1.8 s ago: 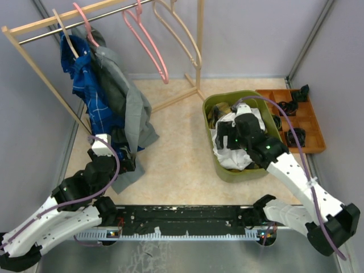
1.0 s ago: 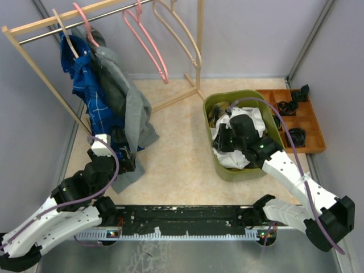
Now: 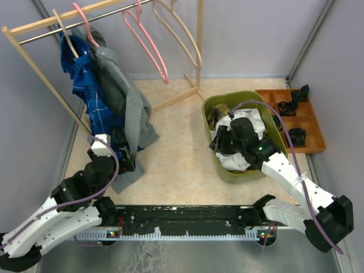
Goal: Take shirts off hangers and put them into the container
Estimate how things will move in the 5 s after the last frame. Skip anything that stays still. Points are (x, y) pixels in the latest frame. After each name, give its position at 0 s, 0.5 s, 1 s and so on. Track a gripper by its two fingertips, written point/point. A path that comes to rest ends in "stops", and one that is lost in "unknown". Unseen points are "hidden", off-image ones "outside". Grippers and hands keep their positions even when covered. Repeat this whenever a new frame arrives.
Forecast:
pink plastic hanger: (101, 53) (101, 53) (101, 53) (101, 53) (101, 53) (101, 53) (101, 53) (101, 53) (101, 53) (106, 51) (116, 49)
robot's right gripper: (211, 145)/(218, 146) (213, 144)/(225, 145) (221, 144)/(225, 145) (221, 160)/(228, 161) (220, 136)/(237, 134) (191, 147)/(202, 138) (163, 130)/(177, 118) (133, 105)/(149, 90) (116, 86)/(129, 78) (118, 80)/(126, 76) (116, 77)/(125, 72)

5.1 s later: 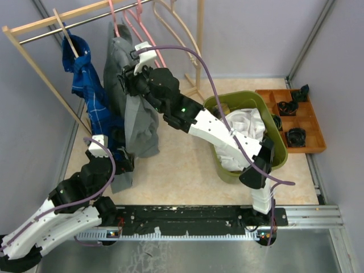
gray shirt: (131, 108) (133, 108) (134, 105) (131, 103) (129, 103) (134, 102) (138, 111) (150, 132) (162, 152) (168, 164) (169, 167)
pink plastic hanger: (119, 48) (125, 48) (127, 50) (122, 50) (117, 50) (122, 50) (127, 66) (141, 100) (155, 135) (160, 153) (158, 157)
robot's left gripper: (113, 155)/(133, 153) (113, 155)/(133, 153) (114, 155)/(134, 154) (114, 155)/(134, 153) (114, 155)/(134, 153) (114, 155)/(134, 153) (114, 155)/(134, 153) (115, 154)/(135, 153) (138, 144)/(154, 148) (155, 146)/(167, 148) (153, 148)/(164, 148)
robot's right gripper: (117, 75)/(125, 71) (117, 75)/(125, 70) (131, 86)/(147, 81) (141, 79)/(142, 79) (137, 77)/(138, 77) (143, 66)/(144, 66) (157, 85)/(158, 85) (188, 124)/(188, 123) (201, 154)/(201, 154) (197, 165)/(197, 164) (196, 167)/(197, 166)

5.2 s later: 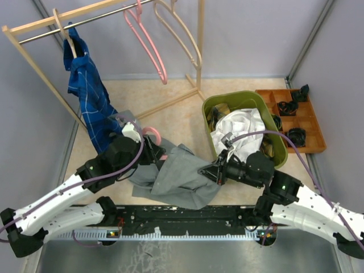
gray shirt: (169, 169) (168, 170) (166, 171) (165, 172) (166, 173) (166, 174) (167, 176) (167, 176) (167, 176) (164, 176) (163, 175)
pink plastic hanger: (157, 159) (153, 160) (150, 161) (144, 162) (137, 161) (141, 161) (146, 163) (144, 161) (142, 160) (145, 160) (148, 161)
robot's left gripper: (157, 150)/(164, 149) (161, 152)/(163, 152) (149, 153)/(152, 152) (144, 153)/(146, 152) (135, 151)/(138, 150) (141, 151)/(144, 151) (148, 153)/(151, 153) (143, 152)/(145, 152) (135, 150)/(138, 149) (139, 151)/(141, 150) (145, 151)/(148, 151)
robot's right gripper: (199, 170)/(199, 169) (200, 172)/(202, 170) (205, 170)/(210, 166) (208, 165)/(208, 165) (210, 167)/(213, 166) (206, 154)/(217, 148) (186, 158)/(193, 153) (200, 159)/(200, 159) (206, 170)/(206, 170) (202, 169)/(211, 160) (198, 169)/(203, 163)

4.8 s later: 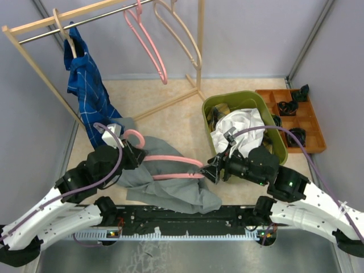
pink plastic hanger: (147, 161) (150, 162) (156, 159) (160, 156) (172, 151) (188, 145) (195, 139) (175, 131) (162, 110) (149, 87) (138, 57)
robot's left gripper: (144, 151)/(146, 151) (146, 152)/(149, 152) (140, 152)/(152, 152) (143, 158)/(157, 158) (144, 161)/(144, 161) (140, 161)/(140, 161) (136, 163)/(145, 161) (130, 161)/(149, 161) stops
robot's right gripper: (198, 169)/(207, 161) (198, 169)/(200, 166) (204, 164)/(205, 164) (209, 163)/(209, 163) (219, 162)/(220, 162) (241, 161)/(241, 161) (245, 158)/(245, 158) (221, 148)/(221, 148) (205, 131)/(206, 130) (186, 112)/(187, 112) (175, 88)/(175, 87)

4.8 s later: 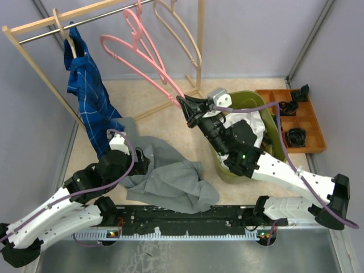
gray shirt: (165, 173) (165, 173) (165, 173) (165, 173) (165, 173) (165, 173) (164, 173) (163, 173) (168, 175) (181, 164) (179, 165)
pink plastic hanger: (140, 60) (133, 50) (124, 43) (124, 42) (123, 44) (123, 46) stops
robot's right gripper: (179, 95)/(180, 95) (166, 84)/(166, 84) (155, 72)/(155, 71) (147, 77)/(151, 75) (168, 104)/(189, 89) (168, 163)/(184, 150) (164, 175)/(180, 164) (160, 179)/(176, 170) (176, 175)/(177, 175) (190, 146)/(190, 146) (165, 163)/(177, 157)

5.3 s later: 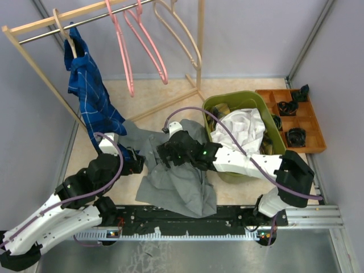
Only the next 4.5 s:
gray shirt: (176, 167) (177, 167) (182, 169) (195, 169) (207, 169) (208, 168) (209, 166) (213, 161) (227, 153) (239, 147)
robot's left gripper: (125, 158)/(144, 157) (125, 158)/(144, 157) (126, 158)/(145, 157) (125, 157)/(145, 157) (129, 155)/(148, 158) (128, 152)/(147, 158) (136, 158)/(154, 161) (145, 162)/(162, 167) (136, 156)/(153, 158) (138, 158)/(156, 161)
robot's right gripper: (162, 161)/(179, 151) (165, 164)/(181, 155) (178, 167)/(178, 167) (205, 136)/(206, 135) (216, 137)/(216, 136) (215, 138)/(215, 137) (216, 133)/(216, 133) (218, 130)/(219, 130) (245, 104)/(245, 104) (237, 132)/(238, 132)

